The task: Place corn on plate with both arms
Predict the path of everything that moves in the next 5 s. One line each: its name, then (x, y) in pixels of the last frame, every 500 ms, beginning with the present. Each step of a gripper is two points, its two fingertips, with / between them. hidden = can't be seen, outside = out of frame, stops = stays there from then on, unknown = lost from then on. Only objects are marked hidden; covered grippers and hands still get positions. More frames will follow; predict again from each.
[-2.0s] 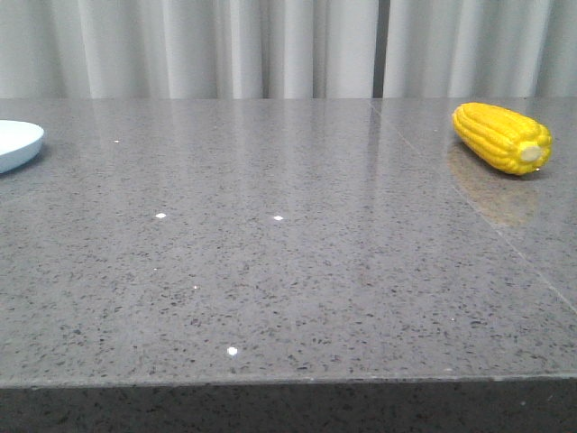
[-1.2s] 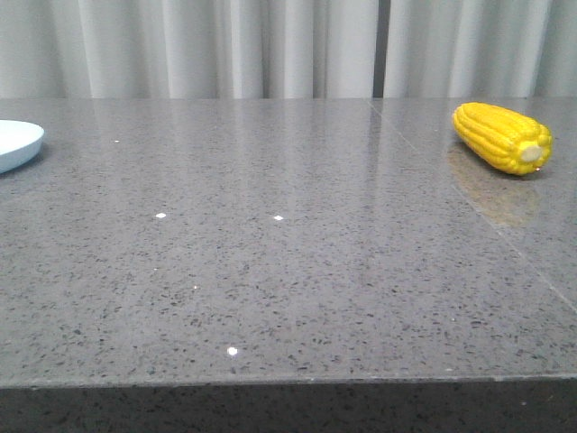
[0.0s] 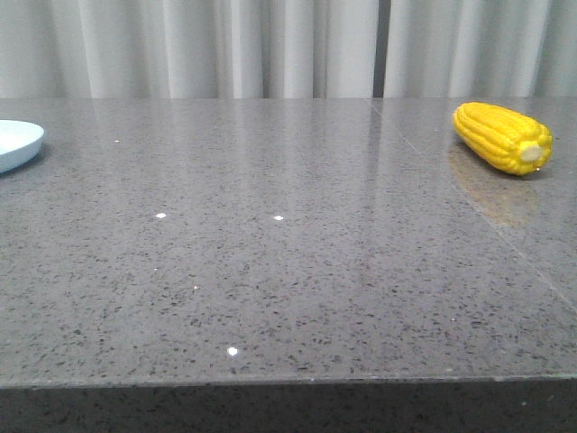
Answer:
light blue plate: (16, 145) (16, 145) (16, 145) (16, 145) (16, 145) (16, 145) (16, 145) (24, 142) (91, 88) (228, 117) (245, 174)
robot's left gripper: outside outside outside outside outside outside outside outside outside (148, 85)/(149, 85) (156, 141)/(173, 138)

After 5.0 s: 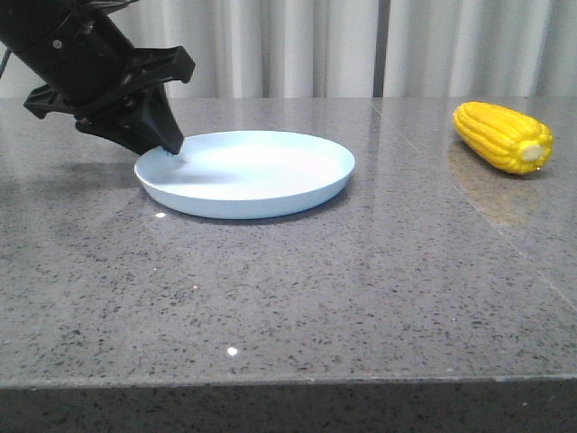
yellow corn cob: (502, 138) (502, 138) (502, 138) (502, 138) (502, 138) (503, 138) (506, 132) (510, 115) (393, 39) (275, 99) (238, 139)
robot's left gripper: (156, 141)/(173, 137) outside outside outside outside stops
robot's right gripper: outside outside outside outside outside (520, 68)/outside (468, 131)/(527, 131) (481, 131)/(519, 131) (386, 22)/(425, 33) (227, 93)/(274, 104) (204, 128)/(265, 143)

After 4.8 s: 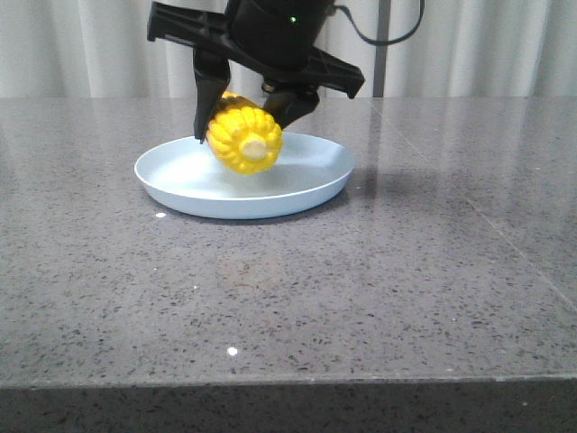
yellow corn cob: (243, 134) (229, 146) (221, 153) stops
robot's right gripper: (209, 124)/(256, 135) (214, 92)/(283, 106) outside outside outside outside outside stops

